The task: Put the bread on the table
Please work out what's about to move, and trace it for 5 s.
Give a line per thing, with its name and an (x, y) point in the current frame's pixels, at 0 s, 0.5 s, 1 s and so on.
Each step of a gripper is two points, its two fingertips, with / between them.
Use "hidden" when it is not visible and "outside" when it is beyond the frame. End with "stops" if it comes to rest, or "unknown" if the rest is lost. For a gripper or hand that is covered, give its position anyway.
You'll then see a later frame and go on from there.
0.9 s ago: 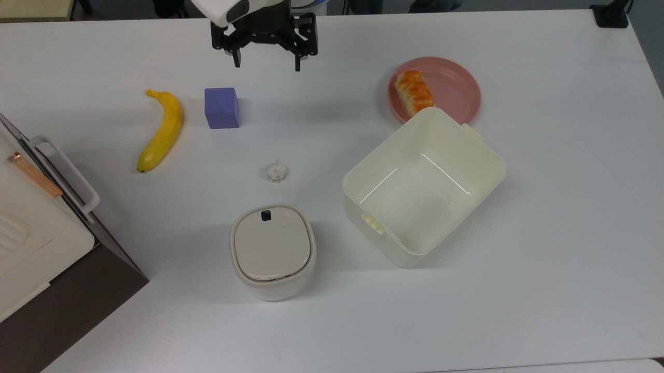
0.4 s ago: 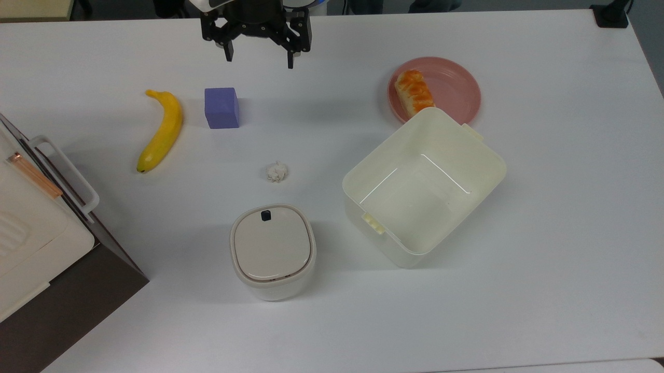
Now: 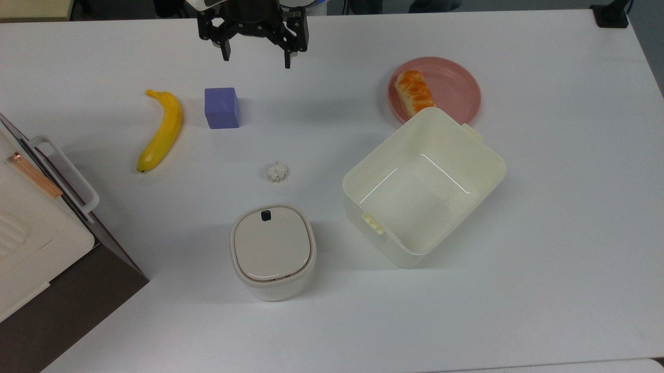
gripper: (230, 58)/(286, 64) (215, 57)/(271, 64) (209, 58)/(266, 62) (210, 61)/(266, 65) (213, 63)/(268, 66) (222, 70)/(277, 73) (286, 84)/(336, 79) (374, 78)/(417, 67) (408, 88)/(444, 77) (401, 95)/(435, 86) (408, 95)/(429, 89)

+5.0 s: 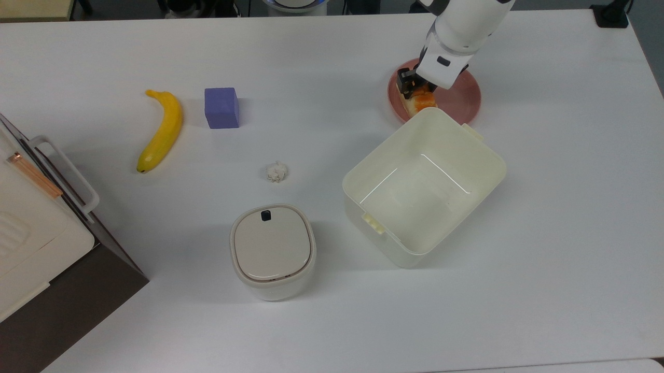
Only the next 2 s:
golden bread roll: (418, 94) (396, 84) (327, 106) (316, 121) (316, 121)
gripper: (408, 95)/(430, 89) (385, 77)/(409, 71) (307, 103)/(335, 98) (285, 103)/(331, 98) (225, 71)/(281, 73)

